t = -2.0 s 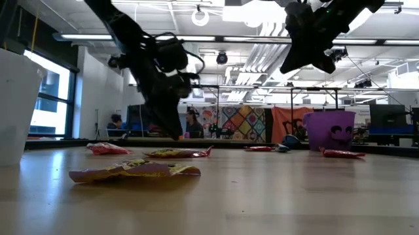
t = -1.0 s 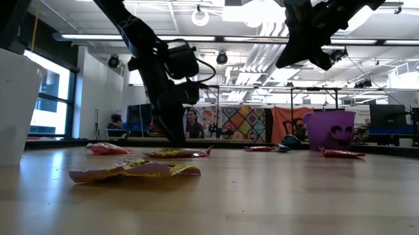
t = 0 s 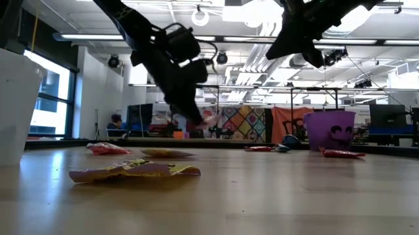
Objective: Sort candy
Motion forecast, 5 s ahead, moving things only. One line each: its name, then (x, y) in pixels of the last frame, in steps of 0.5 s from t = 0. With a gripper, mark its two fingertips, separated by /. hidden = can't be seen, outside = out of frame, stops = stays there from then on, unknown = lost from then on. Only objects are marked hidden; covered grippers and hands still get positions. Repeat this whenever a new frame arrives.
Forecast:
red candy packet: (208, 121) (228, 78) (240, 64) (247, 50) hidden hidden hidden hidden hidden hidden hidden
robot's left gripper: (203, 124)/(203, 124) (222, 86)/(222, 86) (232, 68)/(232, 68) (228, 66)/(229, 62) (221, 64)/(222, 59) (216, 75)/(217, 71) (215, 76)/(216, 72) (208, 85)/(209, 82) (167, 117)/(166, 116) (121, 135)/(119, 133) (96, 131)/(109, 132)
robot's right gripper: (267, 58)/(267, 58) (236, 54)/(246, 72) (236, 60)/(240, 68) (246, 47)/(246, 48) outside outside outside outside outside outside outside

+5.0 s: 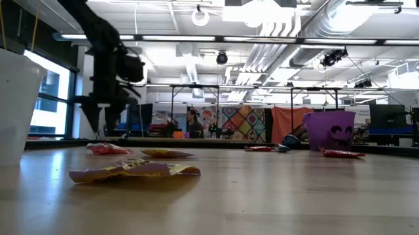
pale wrapped candy bar: (103, 148) (103, 148) (103, 148) (103, 148) (103, 148) (117, 147) (141, 123) (127, 61) hidden hidden hidden
robot's left gripper: (96, 131)/(109, 132) (95, 133)/(110, 133) (98, 123)/(113, 124) (92, 136)/(106, 140) (92, 144)/(105, 147) (117, 145)/(118, 145) (143, 119)/(143, 119) (110, 37)/(110, 37) outside outside outside
robot's right gripper: outside outside outside outside (354, 19)/(352, 32) (320, 29)/(322, 38) (318, 29)/(320, 38) (314, 27)/(316, 36) (312, 24)/(313, 34) stops

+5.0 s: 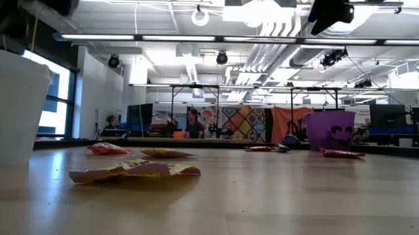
yellow candy packet: (167, 153) (167, 153) (167, 153) (178, 152) (194, 152) (195, 152) (202, 147) (207, 122) (218, 69) (228, 15) (231, 11)
robot's left gripper: outside (127, 46)/(127, 45) (150, 132)/(144, 131) (153, 156)/(146, 159) (193, 99)/(193, 99) (186, 120)/(185, 119) (187, 158)/(186, 160) (196, 135)/(196, 135) (210, 64)/(210, 64) (220, 18)/(220, 18) (216, 3)/(216, 3)
robot's right gripper: (310, 23)/(313, 34) (283, 37)/(287, 47) (282, 36)/(289, 46) (281, 37)/(289, 47) (266, 21)/(272, 34) (256, 36)/(259, 44) (253, 38)/(259, 47) (253, 38)/(259, 47) (242, 26)/(248, 36) (234, 10)/(238, 23) outside

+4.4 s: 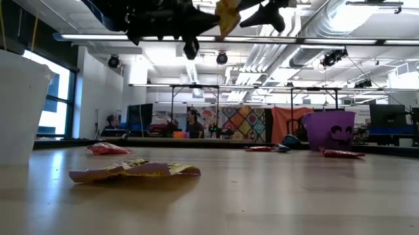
yellow candy packet: (228, 16) (230, 12) (233, 8) (242, 14) (277, 57) (312, 100) (327, 116) (327, 115) hidden hidden hidden
red candy packet: (341, 153) (341, 153) (341, 153) (341, 153) (341, 153) (341, 153) (341, 153) (340, 151) (332, 141) (325, 131) (320, 125)
robot's left gripper: (220, 21)/(220, 21) (215, 5)/(215, 5) (218, 7)/(218, 5) (214, 41)/(213, 32) (214, 50)/(214, 41) (209, 60)/(210, 52) (191, 85)/(192, 79) stops
robot's right gripper: (236, 13)/(240, 26) outside/(228, 0) outside (239, 9)/(239, 9) (311, 76)/(311, 76) (319, 109)/(319, 109) (312, 98)/(324, 96) (319, 116)/(337, 117) (326, 158)/(348, 161) (326, 154)/(329, 155) (306, 84)/(307, 85)

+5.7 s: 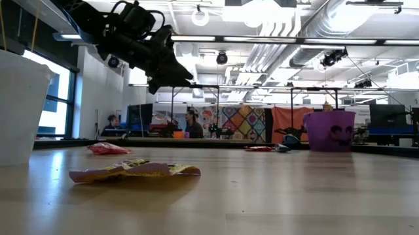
silver-blue wrapped candy: (282, 148) (282, 148) (282, 148) (282, 148) (282, 148) (280, 149) (275, 143) (253, 113) (225, 81) (219, 75) (214, 70)
robot's left gripper: (190, 84)/(192, 79) (190, 85)/(192, 79) (182, 85)/(183, 82) (172, 83)/(172, 83) (173, 83)/(173, 83) (173, 83)/(173, 83) (174, 81)/(174, 81) (181, 76)/(182, 73) (202, 78)/(206, 63) (205, 72)/(208, 60) (207, 68)/(207, 68)
robot's right gripper: outside outside outside (325, 65)/(327, 67) (283, 117)/(296, 122) (274, 146)/(290, 150) (276, 150)/(280, 151) (256, 117)/(257, 118) (226, 80)/(227, 81) (220, 75)/(221, 76) (219, 73)/(220, 75)

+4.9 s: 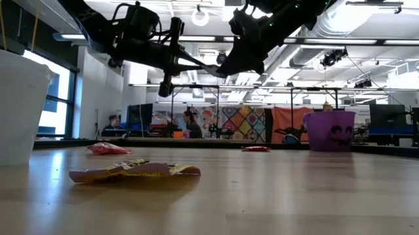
silver-blue wrapped candy: (214, 70) (213, 69) (212, 64) (211, 63) (211, 65) (211, 65) (211, 64) (200, 56) (162, 31) hidden hidden
robot's left gripper: (207, 68)/(207, 67) (207, 65)/(207, 65) (206, 68)/(208, 57) (204, 69)/(206, 55) (209, 61)/(210, 46) (208, 68)/(210, 53) (209, 63)/(210, 56) (206, 54)/(206, 54) (144, 20)/(144, 20) (4, 13)/(4, 13) (23, 61)/(23, 54)
robot's right gripper: (219, 74)/(220, 75) (216, 70)/(218, 72) (216, 69)/(216, 69) (216, 69)/(216, 70) (216, 69)/(216, 70) (216, 69)/(216, 69) (216, 69)/(216, 69) (214, 63)/(217, 69) (229, 69)/(234, 76) (232, 74)/(238, 81) (233, 76)/(239, 82)

